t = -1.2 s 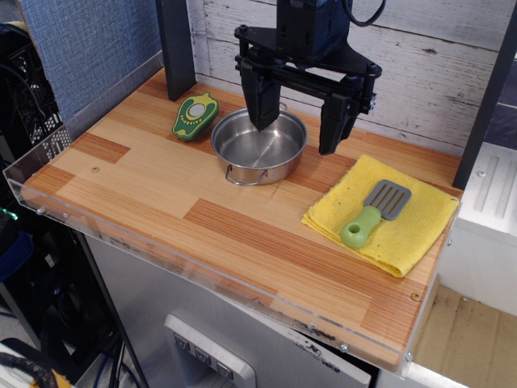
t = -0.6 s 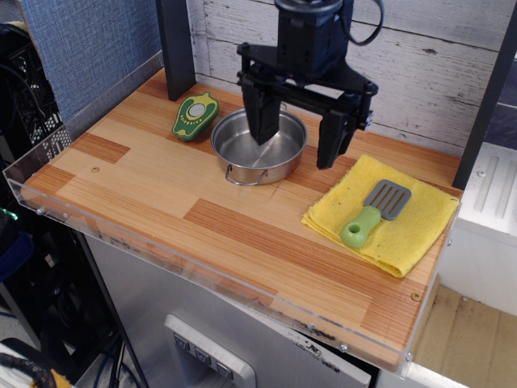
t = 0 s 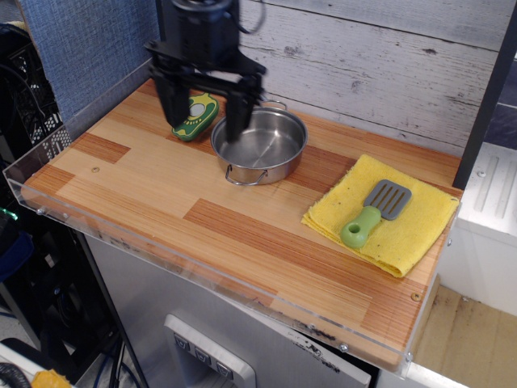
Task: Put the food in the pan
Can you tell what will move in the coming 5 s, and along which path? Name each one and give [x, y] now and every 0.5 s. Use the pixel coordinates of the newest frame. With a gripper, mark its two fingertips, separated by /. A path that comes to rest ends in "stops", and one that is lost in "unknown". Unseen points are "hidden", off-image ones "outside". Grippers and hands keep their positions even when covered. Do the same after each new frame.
green toy pepper half: [195, 116] [195, 116] [195, 116] [194, 116] [178, 93] [158, 63] [138, 34] [229, 59] [273, 84] [255, 108] [269, 136]
black robot gripper: [178, 127]/[232, 142] [162, 103]/[211, 115] [170, 107]/[216, 119] [178, 111]/[221, 122] [163, 91]/[206, 101] [141, 65]/[186, 75] [120, 40]/[166, 48] [210, 66]/[254, 75] [255, 92]/[298, 102] [236, 113]/[278, 126] [231, 116]/[279, 132]

